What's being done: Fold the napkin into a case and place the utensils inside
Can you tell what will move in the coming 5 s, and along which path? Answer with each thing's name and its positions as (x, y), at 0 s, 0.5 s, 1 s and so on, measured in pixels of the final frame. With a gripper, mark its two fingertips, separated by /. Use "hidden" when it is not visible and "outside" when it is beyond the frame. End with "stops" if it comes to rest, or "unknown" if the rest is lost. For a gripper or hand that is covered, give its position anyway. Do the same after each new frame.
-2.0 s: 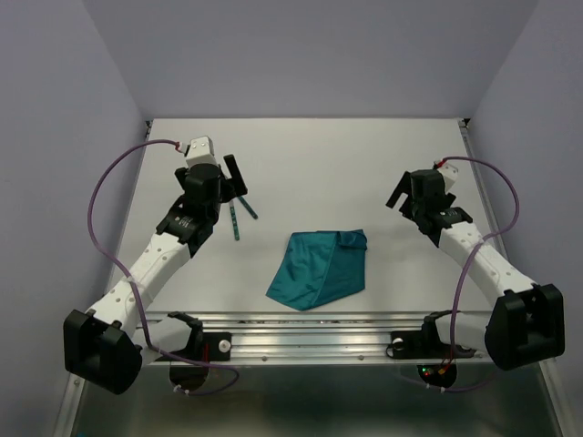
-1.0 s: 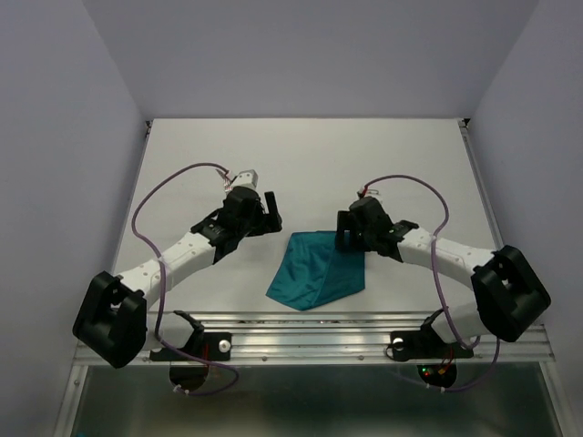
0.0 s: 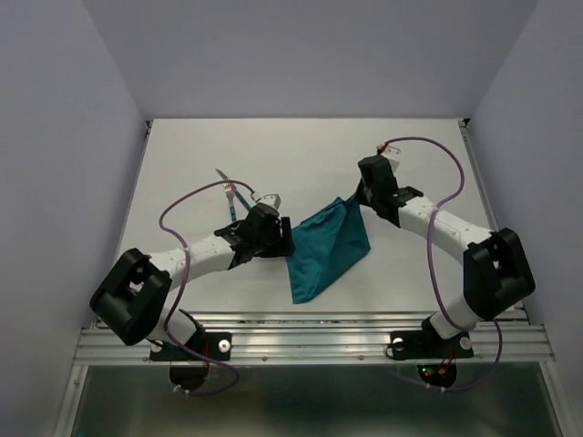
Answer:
teal cloth napkin: (328, 247) (337, 234) (337, 234) (334, 232) (317, 221) (314, 219) (321, 203) (321, 148) (350, 168) stops
robot's left gripper: (274, 249)/(294, 248) (279, 253)/(298, 253) (293, 227)/(313, 226) (307, 223)/(307, 223) (298, 199)/(298, 199) (296, 197)/(296, 197) (291, 178)/(291, 178) (274, 104)/(274, 104) (262, 175)/(285, 170) (275, 200)/(295, 197) (287, 220)/(306, 215)
robot's right gripper: (361, 192)/(361, 192) (367, 181)/(389, 190) (366, 208)/(391, 219) (354, 225)/(374, 232) (360, 214)/(380, 225) (356, 197)/(370, 205) (372, 177)/(372, 177) (412, 117)/(412, 117) (393, 222)/(415, 237) (394, 202)/(418, 218) (395, 199)/(420, 216)

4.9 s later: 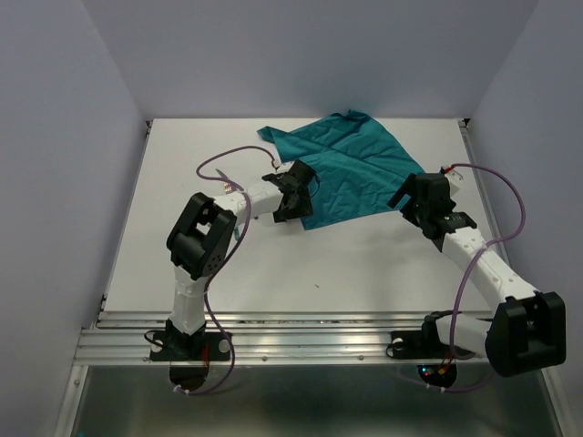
teal cloth napkin: (348, 169) (348, 169) (348, 169) (345, 172) (332, 180) (326, 183) (325, 183) (325, 183) (326, 187) (328, 193) (329, 198)
robot's left gripper: (286, 219)/(305, 215) (299, 222)/(313, 219) (304, 223)/(308, 222) (301, 224)/(301, 224) (278, 242)/(278, 242) (261, 237)/(261, 237) (260, 234)/(260, 234) (260, 234)/(260, 234) (262, 225)/(262, 225) (259, 171)/(259, 171) (257, 175)/(257, 175)
robot's right gripper: (395, 199)/(420, 216) (395, 200)/(419, 217) (394, 201)/(419, 217) (394, 203)/(418, 219) (393, 210)/(418, 225) (388, 223)/(411, 236) (394, 223)/(413, 235) (401, 225)/(402, 226) (414, 211)/(414, 211) (445, 156)/(445, 156) (434, 183)/(434, 183)

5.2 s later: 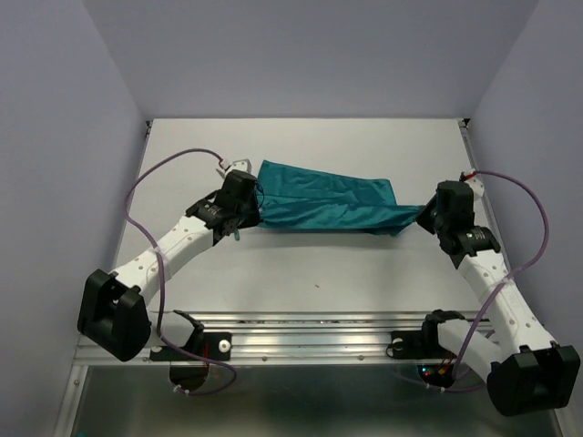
teal cloth napkin: (330, 200) (330, 221) (330, 223) (340, 212) (347, 205) (346, 205) (346, 205) (346, 205) (345, 204) (345, 204) (344, 198)
robot's left gripper: (257, 216)/(257, 216) (252, 234)/(252, 234) (252, 234)/(252, 234) (260, 231)/(260, 231) (273, 210)/(273, 210) (272, 211)/(272, 211) (271, 210)/(271, 210) (271, 210)/(271, 210) (271, 210)/(271, 210) (271, 210)/(271, 210) (272, 202)/(272, 202)
robot's right gripper: (421, 211)/(423, 212) (401, 229)/(417, 240) (389, 213)/(403, 220) (402, 185)/(402, 185) (398, 165)/(423, 178) (400, 228)/(422, 245) (398, 250)/(415, 265) (390, 254)/(403, 264) (394, 256)/(400, 261) (394, 259)/(402, 266) (407, 232)/(407, 232)

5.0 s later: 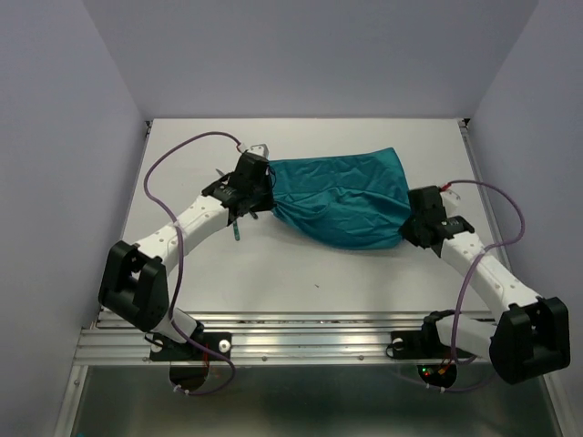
teal cloth napkin: (344, 198) (348, 153) (358, 142) (361, 174) (349, 204) (344, 193) (345, 198) (348, 207) (349, 211) stops
robot's left gripper: (272, 202)/(272, 202) (265, 114)/(265, 114) (224, 85)/(224, 85) (226, 86)/(226, 86) (262, 131)/(262, 131) (264, 137)/(264, 137) (264, 154)/(264, 154) (268, 191)/(268, 191) (273, 219)/(273, 219) (276, 218)/(276, 218) (277, 222)/(277, 222)
robot's right gripper: (407, 232)/(407, 232) (450, 128)/(450, 128) (518, 87)/(518, 87) (512, 99)/(512, 99) (441, 128)/(441, 128) (412, 140)/(412, 140) (410, 151)/(410, 151) (421, 189)/(421, 189) (422, 215)/(422, 215) (423, 219)/(423, 219) (426, 221)/(426, 221)

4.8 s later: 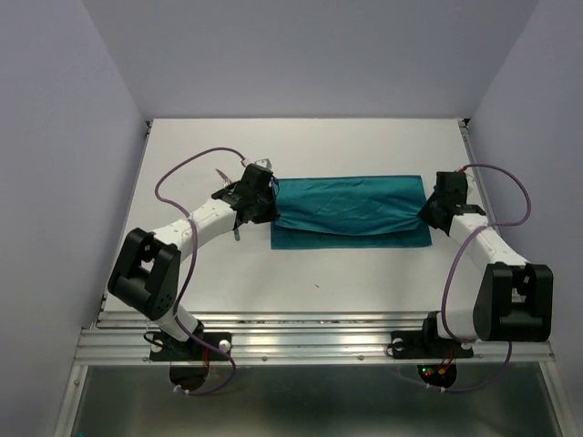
robot's left gripper: (278, 216)/(278, 216) (275, 232)/(275, 232) (276, 232)/(276, 232) (276, 236)/(276, 236) (276, 236)/(276, 236) (277, 235)/(277, 235) (268, 235)/(288, 232) (276, 219)/(294, 217) (280, 226)/(297, 224) stops
robot's right gripper: (426, 217)/(426, 217) (425, 230)/(425, 230) (426, 230)/(426, 230) (425, 231)/(425, 231) (427, 230)/(427, 230) (428, 230)/(429, 230) (424, 225)/(437, 234) (419, 226)/(423, 228) (424, 236)/(430, 240) (427, 234)/(432, 238) (428, 242)/(432, 245)

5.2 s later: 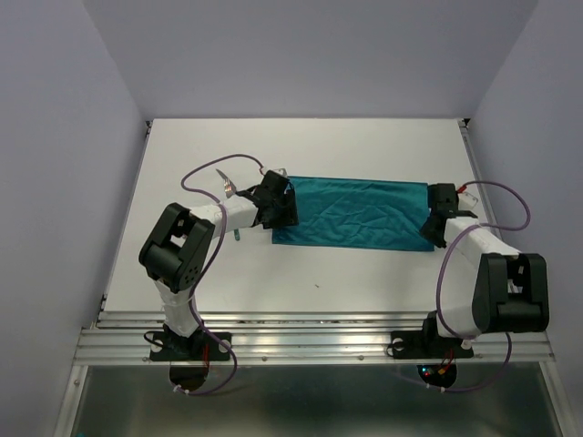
teal cloth napkin: (352, 214) (352, 214) (352, 214) (351, 214) (350, 213) (349, 213) (348, 212) (347, 215) (344, 226) (341, 234) (341, 234)
robot's left gripper: (280, 225)/(296, 223) (281, 215)/(298, 213) (313, 177)/(329, 175) (313, 182)/(327, 178) (307, 182)/(321, 178) (304, 181)/(318, 178) (285, 177)/(300, 173) (276, 176)/(291, 172) (269, 191)/(284, 187) (268, 198)/(283, 195) (326, 192)/(341, 192)
robot's right gripper: (432, 237)/(436, 241) (407, 205)/(411, 208) (360, 178)/(363, 180) (356, 179)/(359, 181) (379, 183)/(382, 185) (416, 184)/(419, 187) (418, 184)/(421, 187) (418, 185)/(421, 187) (415, 198)/(419, 201) (417, 205)/(424, 210) (418, 230)/(430, 239)

